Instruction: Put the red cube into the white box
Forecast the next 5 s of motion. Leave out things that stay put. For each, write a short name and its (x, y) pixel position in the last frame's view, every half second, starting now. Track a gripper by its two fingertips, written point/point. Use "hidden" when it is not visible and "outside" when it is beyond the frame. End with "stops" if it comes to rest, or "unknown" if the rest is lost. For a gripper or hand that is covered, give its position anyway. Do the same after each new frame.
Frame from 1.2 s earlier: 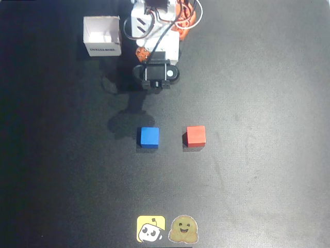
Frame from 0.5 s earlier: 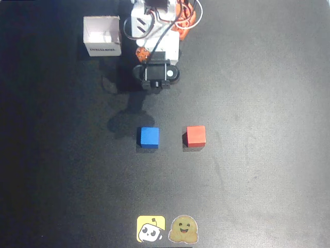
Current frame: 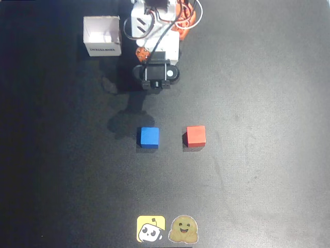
red cube: (196, 136) (196, 136) (196, 136) (196, 136) (196, 136) (196, 136) (196, 136) (160, 110) (115, 77) (90, 45) (90, 33)
orange and white gripper: (156, 91)/(160, 91) (156, 92)/(161, 92) (159, 95)/(164, 95) (164, 104)/(179, 103) (175, 123)/(202, 118) (183, 135)/(209, 130) (185, 143)/(207, 139) (151, 114)/(170, 117) (107, 76)/(125, 87) (84, 44)/(97, 57) (84, 31)/(96, 43)

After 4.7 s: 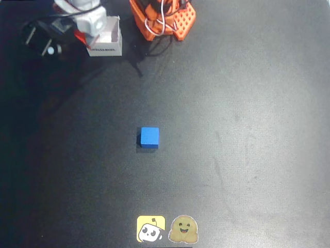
red cube: (85, 36) (93, 30) (95, 28) (94, 26) hidden hidden (97, 33) stops
orange and white gripper: (79, 34)/(90, 47) (88, 28)/(100, 41) (90, 26)/(102, 39) (89, 24)/(101, 37) (88, 32)/(99, 43) (88, 46)/(97, 54) (143, 101)/(152, 102) (159, 104)/(164, 104) (159, 99)/(164, 100) (162, 102)/(166, 103) (160, 95)/(164, 95)

